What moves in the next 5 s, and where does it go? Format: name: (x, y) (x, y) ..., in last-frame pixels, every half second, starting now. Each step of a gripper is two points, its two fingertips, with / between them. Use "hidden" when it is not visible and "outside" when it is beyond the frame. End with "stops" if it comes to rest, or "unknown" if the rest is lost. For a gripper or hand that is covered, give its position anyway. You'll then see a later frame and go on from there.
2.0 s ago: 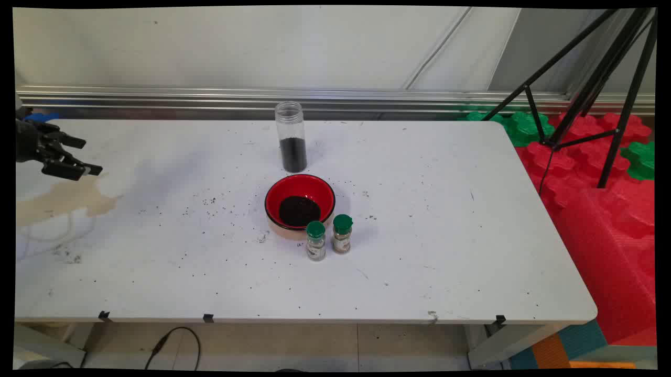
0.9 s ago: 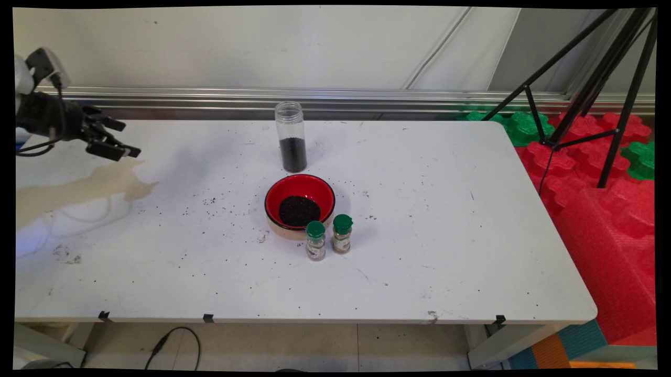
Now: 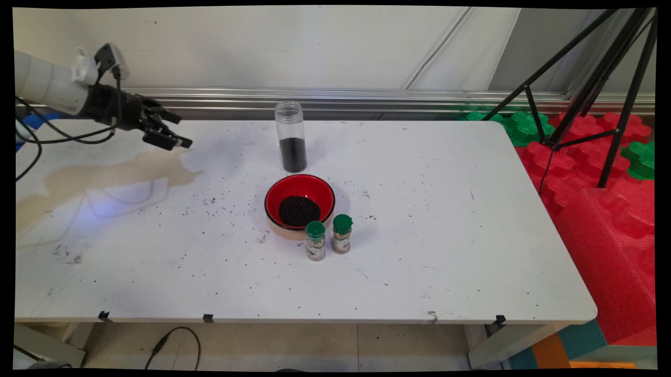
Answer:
gripper: (191, 145)/(180, 119) (215, 146)/(207, 121) (230, 149)/(225, 123) (246, 150)/(244, 123) (262, 149)/(262, 121) (274, 150)/(275, 123) (282, 151)/(283, 122) (287, 149)/(288, 122) (292, 149)/(293, 121) (295, 148)/(296, 123) (300, 145)/(301, 128)

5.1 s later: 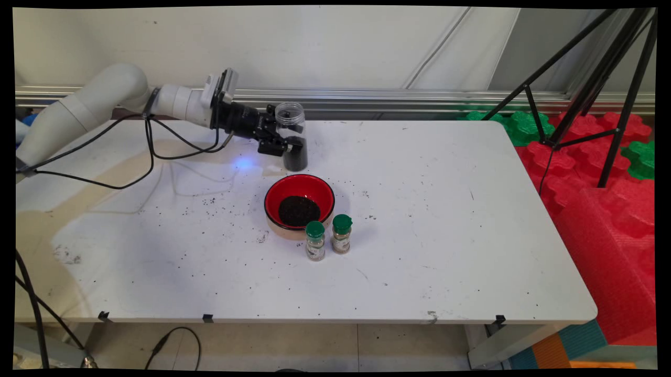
clear jar of dark grains: (292, 137) (294, 132) (297, 128) (298, 129) (299, 132) (299, 136) (299, 143) (299, 148) (302, 149) stops
gripper: (301, 145)/(302, 129) (303, 139)/(304, 123) (305, 136)/(306, 120) (306, 140)/(308, 121) (307, 146)/(310, 122) (307, 153)/(311, 127) (307, 158)/(313, 132) (308, 160)/(315, 134) (312, 155)/(316, 137) (316, 148)/(316, 140) (320, 145)/(317, 142)

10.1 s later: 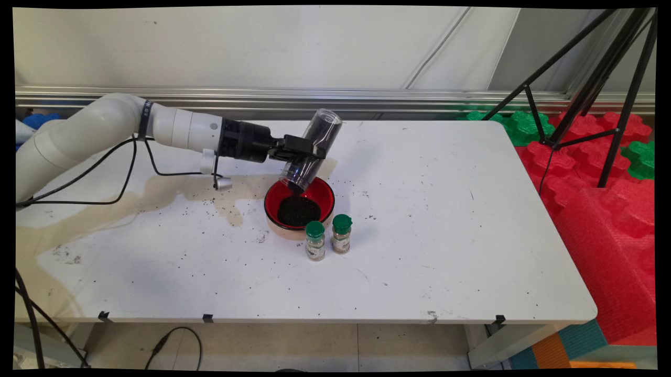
clear jar of dark grains: (311, 151) (310, 151) (310, 151) (309, 151) (307, 152) (303, 151) (300, 146) (298, 137) (297, 126) (296, 114) (297, 111)
gripper: (325, 155)/(320, 151) (324, 155)/(319, 151) (324, 155)/(319, 151) (323, 154)/(318, 152) (322, 152)/(317, 153) (319, 147)/(315, 154) (315, 137)/(310, 155) (312, 127)/(307, 151) (310, 115)/(307, 140) (309, 104)/(307, 129) (309, 102)/(309, 124)

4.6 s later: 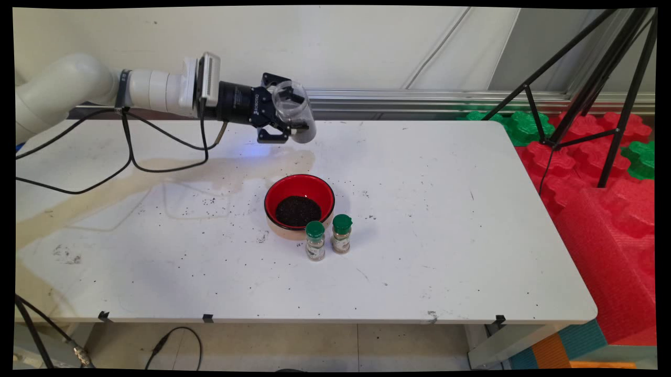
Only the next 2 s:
clear jar of dark grains: (296, 112) (298, 111) (300, 111) (302, 112) (304, 124)
gripper: (308, 102)/(307, 127) (309, 102)/(310, 123) (311, 103)/(312, 120) (312, 106)/(315, 119) (313, 118)/(316, 130)

